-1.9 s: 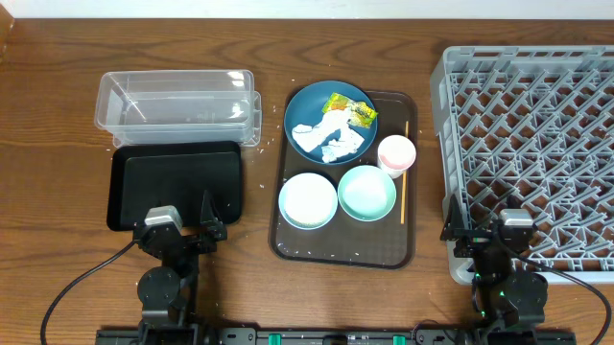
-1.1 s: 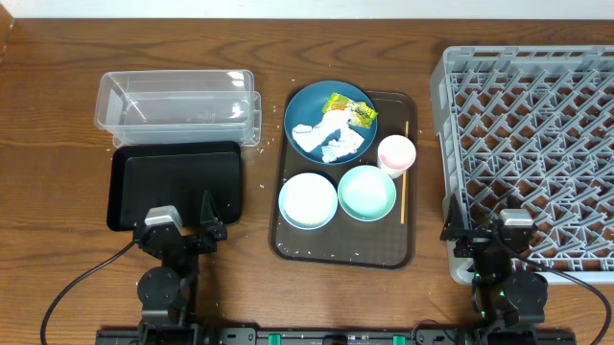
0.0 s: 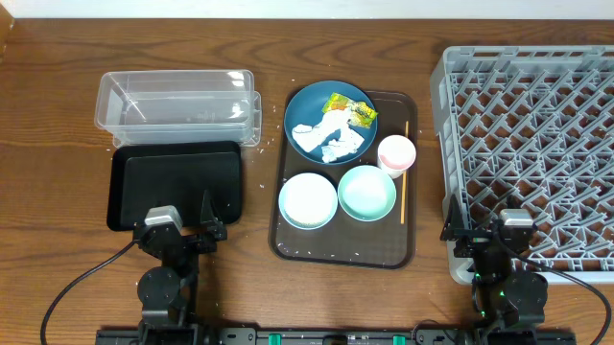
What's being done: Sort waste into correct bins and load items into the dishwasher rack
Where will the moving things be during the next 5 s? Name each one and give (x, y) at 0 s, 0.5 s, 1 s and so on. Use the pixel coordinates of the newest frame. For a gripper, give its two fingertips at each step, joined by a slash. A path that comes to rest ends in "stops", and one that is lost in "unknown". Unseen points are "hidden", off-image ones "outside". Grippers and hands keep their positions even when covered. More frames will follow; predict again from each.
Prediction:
right gripper: (453, 196)/(512, 196) (453, 196)/(512, 196) (453, 196)/(512, 196) (453, 196)/(512, 196) (453, 196)/(512, 196) (453, 196)/(512, 196) (453, 196)/(512, 196) (453, 195)/(513, 196) (455, 192)/(516, 194) (461, 182)/(523, 185) (451, 160)/(513, 161)

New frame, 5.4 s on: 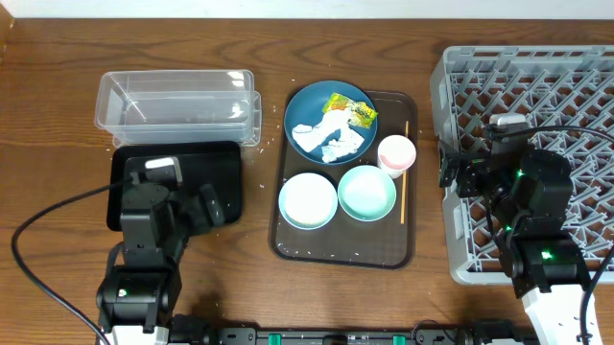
yellow-green snack wrapper: (350, 110) (350, 110) (350, 110) (348, 109) (343, 106) (337, 109) stops
left gripper: (140, 188)/(207, 185) (157, 128)/(221, 127) (246, 111)/(295, 127) (293, 109)/(330, 133) (303, 120)/(331, 144) (314, 124)/(321, 129) (303, 113)/(310, 118) (302, 112)/(323, 124) (307, 121)/(333, 137) (316, 131)/(327, 137) (291, 105)/(298, 108)

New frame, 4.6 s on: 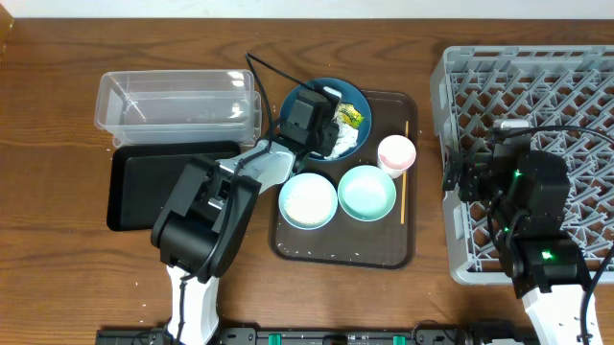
large white crumpled napkin: (320, 130) hidden (227, 105) stops
small white crumpled napkin: (341, 140) (341, 140) (341, 140) (341, 140) (341, 140) (337, 134) (332, 125) (244, 62) (231, 105) stops
left gripper: (319, 132)/(325, 136) (284, 99)/(292, 102) (240, 99)/(249, 101) (257, 111)/(281, 122) (298, 133)/(324, 148) (310, 138)/(326, 147) (309, 130)/(316, 134) (221, 84)/(228, 86) (192, 92)/(228, 95) (239, 95)/(277, 103) (294, 103)/(325, 120)

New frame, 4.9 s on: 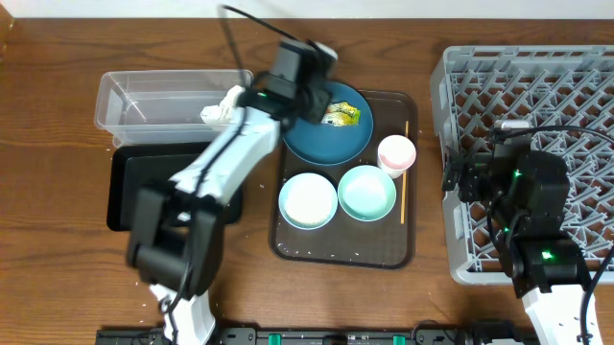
yellow-green snack wrapper: (332, 113) (332, 113) hidden hidden (332, 128) (295, 102) (236, 106) (201, 109) stops
left gripper: (290, 101)/(320, 116) (313, 111)/(342, 135) (318, 115)/(341, 135) (322, 119)/(341, 135) (329, 127)/(335, 131) (291, 100)/(297, 104) (223, 97)/(248, 101) (193, 97)/(229, 103) (246, 108)/(283, 122) (312, 124)/(344, 146) (334, 132)/(361, 153)

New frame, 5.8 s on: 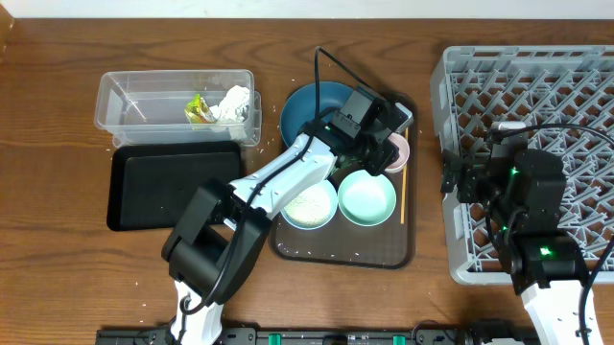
pink cup: (390, 153) (394, 153) (397, 154) (395, 148) (397, 133) (398, 131) (399, 131) (400, 131) stops
mint green bowl: (366, 197) (366, 197) (366, 198) (368, 199) (370, 199) (370, 199) (370, 199) (370, 199) (370, 199) (373, 209) (375, 216)
left gripper: (368, 145)/(388, 163) (375, 150)/(388, 163) (380, 155)/(388, 164) (379, 154)/(390, 165) (378, 148)/(396, 168) (379, 145)/(398, 166) (381, 139)/(403, 161) (384, 134)/(407, 156) (387, 129)/(410, 150) (390, 130)/(409, 149) (395, 135)/(407, 146)
right gripper: (445, 149)/(507, 149) (445, 149)/(507, 149) (445, 149)/(507, 149) (445, 149)/(507, 149) (445, 149)/(507, 149) (447, 149)/(508, 149) (455, 149)/(516, 152) (463, 149)/(524, 155) (470, 149)/(531, 157) stops

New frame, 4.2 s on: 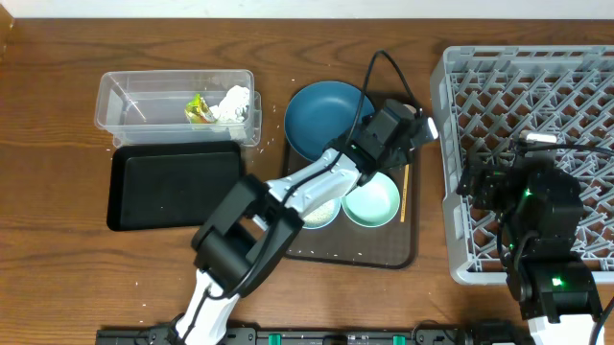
pink cup: (401, 129) (403, 128) (405, 130) (404, 125) (404, 120) (355, 89) (350, 99) (360, 112) (374, 123) (381, 129) (382, 130)
mint green bowl: (370, 199) (375, 216) stops
left gripper: (388, 128)/(410, 149) (391, 131)/(409, 149) (397, 137)/(406, 145) (395, 130)/(404, 138) (393, 124)/(402, 130) (332, 85)/(340, 97) (331, 94)/(334, 102) (341, 105)/(342, 113) (357, 115)/(356, 123) (366, 121)/(365, 129) (368, 123)/(366, 130)
right gripper: (470, 149)/(531, 157) (470, 149)/(531, 157) (470, 149)/(531, 157) (473, 146)/(533, 155) (476, 143)/(535, 152) (445, 115)/(508, 117) (398, 138)/(434, 105) (378, 149)/(403, 97) (378, 152)/(399, 97) (378, 155)/(395, 101) (378, 154)/(393, 107)

